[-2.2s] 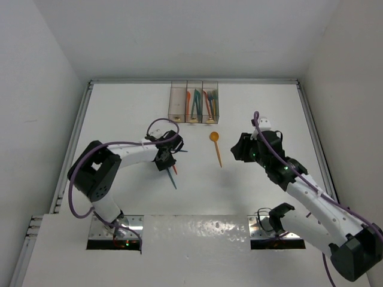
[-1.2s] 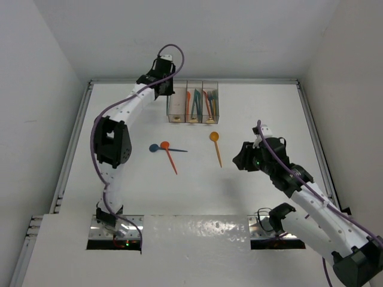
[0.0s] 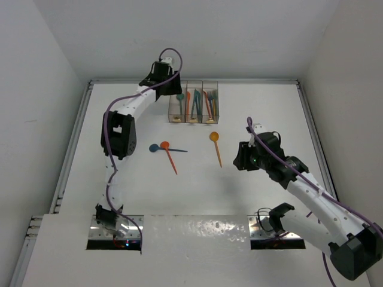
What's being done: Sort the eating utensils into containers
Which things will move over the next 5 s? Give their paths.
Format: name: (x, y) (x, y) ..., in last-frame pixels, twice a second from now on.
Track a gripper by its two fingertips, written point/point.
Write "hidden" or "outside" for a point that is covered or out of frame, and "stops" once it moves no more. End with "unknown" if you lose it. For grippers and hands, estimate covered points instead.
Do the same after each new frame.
red-orange spoon: (169, 157) (169, 157) (169, 157) (171, 155) (182, 89) (177, 94) (179, 104) stops
yellow-orange spoon: (216, 148) (216, 148) (216, 148) (216, 148) (216, 148) (216, 148) (216, 148) (216, 148) (216, 148) (208, 135) (183, 88)
robot's left gripper: (172, 91)/(182, 91) (175, 134)/(184, 132) (168, 154)/(173, 151) (170, 151)/(171, 151) (181, 81)/(182, 81) (175, 92)/(178, 92) (163, 98)/(176, 95) (142, 130)/(160, 124) (138, 141)/(157, 136) (139, 140)/(158, 135) (138, 143)/(157, 138)
robot's right gripper: (234, 162)/(242, 161) (236, 164)/(244, 163) (237, 168)/(245, 166) (238, 168)/(245, 166) (238, 167)/(246, 165) (238, 167)/(246, 165) (235, 163)/(243, 161) (219, 153)/(226, 152) (213, 147)/(219, 145) (212, 145)/(212, 145) (181, 81)/(181, 81)

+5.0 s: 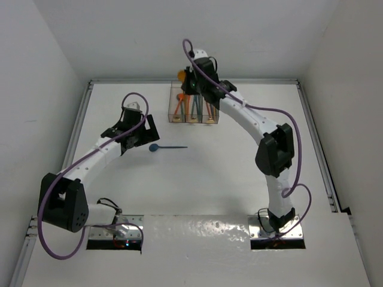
yellow-orange spoon: (183, 88) (178, 98) (180, 97) (176, 102) stops
dark blue spoon: (167, 148) (167, 148) (167, 148) (167, 148) (167, 148) (167, 148) (167, 148) (167, 148) (165, 147) (158, 144) (161, 117)
robot's left gripper: (139, 142)/(158, 136) (134, 150)/(153, 143) (134, 154)/(153, 147) (135, 155)/(154, 148) (134, 154)/(153, 147) (148, 155)/(162, 143) (162, 159)/(171, 148) (159, 154)/(163, 145) (160, 150)/(161, 146) (154, 146)/(155, 145) (158, 100)/(159, 99)
robot's right gripper: (184, 87)/(185, 87) (177, 94)/(178, 94) (181, 92)/(181, 92) (178, 89)/(183, 90) (177, 108)/(183, 106) (202, 130)/(209, 126) (228, 156)/(235, 152) (233, 161)/(241, 156) (234, 161)/(243, 156) stops

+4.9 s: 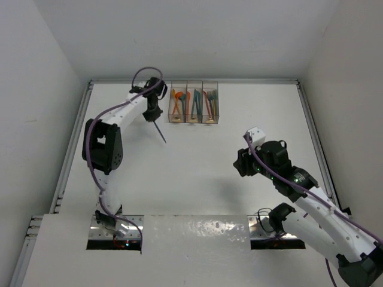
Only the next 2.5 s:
dark blue spoon: (157, 127) (176, 87) (178, 94) (181, 102) stops
robot's left gripper: (153, 121)/(154, 120) (175, 77)/(176, 77) (178, 81)/(178, 82) (173, 88)/(182, 89) (134, 93)/(155, 91) (103, 135)/(127, 127)
robot's right gripper: (234, 163)/(243, 159) (234, 162)/(243, 158) (235, 164)/(244, 161) (236, 163)/(247, 159) (250, 158)/(274, 155) (258, 161)/(282, 161)

